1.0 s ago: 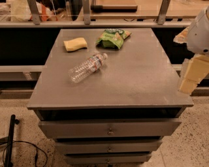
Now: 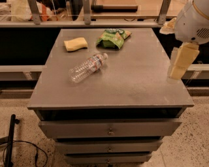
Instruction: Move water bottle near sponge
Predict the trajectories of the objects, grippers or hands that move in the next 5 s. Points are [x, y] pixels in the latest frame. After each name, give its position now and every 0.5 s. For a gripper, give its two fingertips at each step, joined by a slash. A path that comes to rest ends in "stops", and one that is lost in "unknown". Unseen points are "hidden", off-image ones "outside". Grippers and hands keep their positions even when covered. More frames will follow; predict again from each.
robot gripper: [160, 31]/[173, 81] [144, 28]/[157, 74] [131, 28]/[144, 72] [126, 29]/[141, 72] [112, 32]/[133, 72] [96, 35]/[121, 70] [86, 37]/[109, 70] [83, 41]/[107, 71] [82, 45]/[106, 73] [83, 52]/[102, 74] [86, 56]/[99, 73]

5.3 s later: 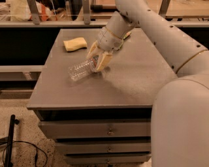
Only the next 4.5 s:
clear plastic water bottle: [88, 67] [94, 62] [98, 57] [99, 52] [98, 49] [94, 48] [90, 49] [87, 49] stops
robot gripper: [88, 59]/[97, 71] [95, 54]/[100, 68] [100, 50]/[101, 64] [102, 46]/[101, 61] [100, 43]/[99, 57] [95, 43]/[94, 57] [92, 42]/[90, 56] [89, 43]/[88, 56] [88, 43]/[87, 56] [88, 41]/[87, 59]

